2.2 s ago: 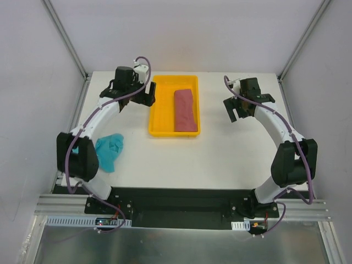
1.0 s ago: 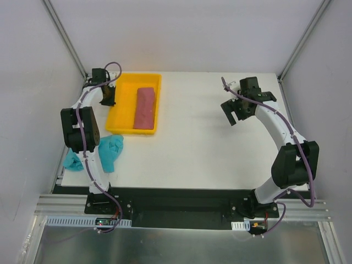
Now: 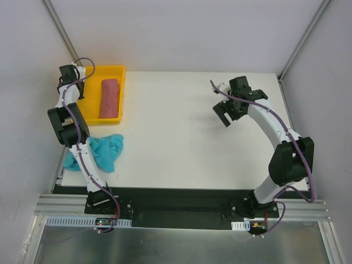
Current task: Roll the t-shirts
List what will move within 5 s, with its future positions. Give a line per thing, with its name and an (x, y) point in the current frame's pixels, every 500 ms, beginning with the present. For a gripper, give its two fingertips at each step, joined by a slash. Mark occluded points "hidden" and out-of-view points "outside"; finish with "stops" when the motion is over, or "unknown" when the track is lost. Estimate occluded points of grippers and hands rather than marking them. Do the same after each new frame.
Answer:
turquoise t-shirt: (95, 152) (95, 152) (95, 152) (96, 151) (96, 151) (96, 151) (96, 151) (96, 151) (138, 133) (185, 127) (185, 167)
robot's left gripper: (74, 97)/(76, 97) (61, 90)/(79, 93) (97, 131)/(110, 135) (105, 144)/(112, 147) (116, 125)/(116, 125) (124, 113)/(132, 118) (107, 137)/(114, 140) (108, 139)/(109, 139) (153, 97)/(153, 97) (163, 80)/(163, 81) (144, 137)/(144, 137)
robot's right gripper: (225, 124)/(239, 113) (221, 125)/(236, 114) (213, 123)/(227, 114) (215, 128)/(228, 117) (218, 132)/(231, 121) (216, 128)/(230, 117) (216, 137)/(230, 126) (215, 136)/(229, 126) (220, 123)/(236, 113) (226, 115)/(243, 105) (221, 139)/(232, 126)

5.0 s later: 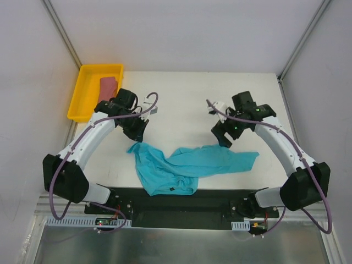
turquoise t-shirt: (185, 167) (181, 162) (182, 149) (185, 141) (190, 138) (205, 133) (216, 133) (216, 133) (215, 133) (205, 129) (182, 118)
robot's left gripper: (142, 140)/(142, 140) (139, 139)/(139, 139) (165, 87)/(173, 91) (126, 115)/(138, 117) (124, 125)/(137, 128) (129, 123)/(141, 125) (129, 122)/(141, 125) (126, 124)/(137, 127) (125, 125)/(137, 128) (123, 125)/(135, 127) (119, 111)/(132, 114)
robot's right gripper: (221, 144)/(230, 130) (219, 165)/(222, 150) (215, 151)/(221, 137) (187, 140)/(195, 127) (189, 140)/(191, 137) (234, 134)/(250, 134) (203, 139)/(210, 128) (198, 148)/(200, 138) (202, 148)/(204, 141) (185, 129)/(185, 129) (214, 75)/(214, 75)

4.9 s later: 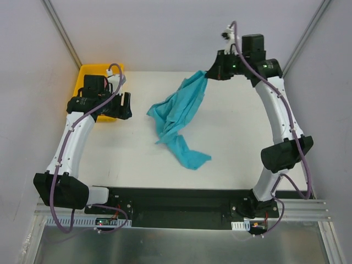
turquoise t-shirt: (179, 118) (203, 119) (203, 119) (203, 119) (203, 119) (203, 119) (203, 119) (204, 118) (205, 117) (202, 115) (201, 126)
robot's left gripper: (118, 111)/(131, 114) (134, 116)/(145, 122) (133, 121)/(145, 126) (120, 127)/(135, 132) (117, 128)/(132, 132) (121, 129)/(135, 132) (144, 132)/(154, 139) (160, 134)/(169, 140) (164, 131)/(165, 131) (153, 101)/(153, 102) (148, 102)/(149, 106)
robot's right gripper: (205, 76)/(205, 76) (249, 113)/(258, 117) (206, 135)/(209, 127) (195, 139)/(195, 131) (195, 141)/(195, 135) (195, 136)/(195, 136) (207, 100)/(207, 100) (212, 100)/(212, 100) (227, 94)/(227, 94) (258, 80)/(258, 80) (245, 78)/(245, 78)

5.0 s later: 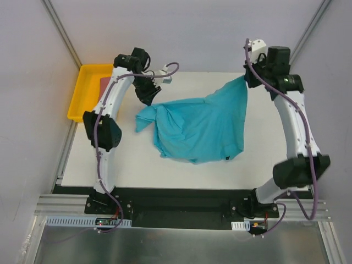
turquoise t-shirt: (201, 126) (204, 126) (204, 126) (204, 127) (204, 127) (203, 125) (201, 122) (195, 133) (186, 149) stops
robot's left gripper: (148, 102)/(150, 105) (144, 109)/(149, 114) (160, 111)/(165, 113) (163, 111)/(165, 113) (162, 115)/(162, 115) (153, 100)/(154, 100) (128, 97)/(128, 97) (125, 146)/(130, 151) (138, 117)/(143, 119) (151, 125)/(155, 128) (150, 129)/(154, 131)
robot's right gripper: (246, 77)/(246, 77) (238, 89)/(238, 89) (236, 94)/(236, 94) (235, 98)/(236, 98) (231, 99)/(231, 99) (235, 94)/(235, 94) (251, 73)/(251, 73) (250, 113)/(250, 113) (241, 111)/(241, 111) (239, 103)/(239, 103) (239, 103)/(239, 103)

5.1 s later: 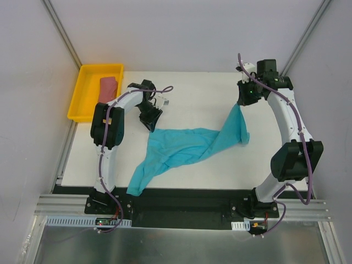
turquoise t-shirt: (189, 148) (196, 126) (204, 104) (209, 97) (209, 114) (212, 140) (210, 115) (220, 106) (228, 124) (208, 148) (195, 146)
robot's left gripper: (151, 130)/(154, 131) (151, 120)/(151, 120) (135, 73)/(135, 73) (118, 68)/(119, 68) (89, 69)/(90, 69) (78, 64)/(79, 65) (131, 87)/(131, 88) (119, 69)/(120, 69) (88, 72)/(89, 73) (129, 81)/(130, 81) (146, 101)/(146, 101)
robot's right gripper: (239, 103)/(239, 103) (247, 93)/(247, 93) (264, 68)/(264, 68) (292, 56)/(293, 56) (324, 73)/(324, 73) (334, 68)/(334, 68) (281, 61)/(281, 61) (311, 48)/(311, 48) (350, 83)/(350, 83) (274, 66)/(274, 66) (238, 86)/(238, 86)

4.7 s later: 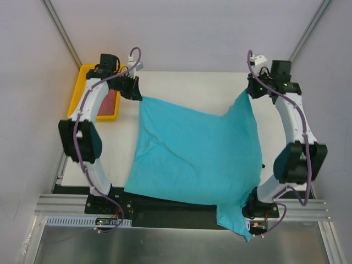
turquoise t-shirt: (200, 158) (194, 139) (195, 130) (196, 122) (202, 96) (205, 106) (207, 146) (195, 167) (183, 164) (192, 134) (199, 124)
robot's left gripper: (142, 98)/(142, 98) (144, 96)/(144, 96) (142, 85)/(142, 86) (139, 75)/(140, 75) (131, 59)/(131, 60) (113, 68)/(114, 68) (81, 94)/(82, 94) (94, 79)/(95, 80) (133, 99)/(134, 99) (138, 83)/(139, 83) (146, 84)/(146, 84)
robot's right gripper: (246, 91)/(247, 91) (239, 87)/(239, 87) (241, 75)/(241, 75) (239, 68)/(239, 68) (262, 42)/(262, 42) (283, 65)/(283, 65) (336, 131)/(336, 131) (299, 107)/(299, 107) (252, 116)/(252, 116) (249, 88)/(249, 88) (249, 79)/(249, 79)

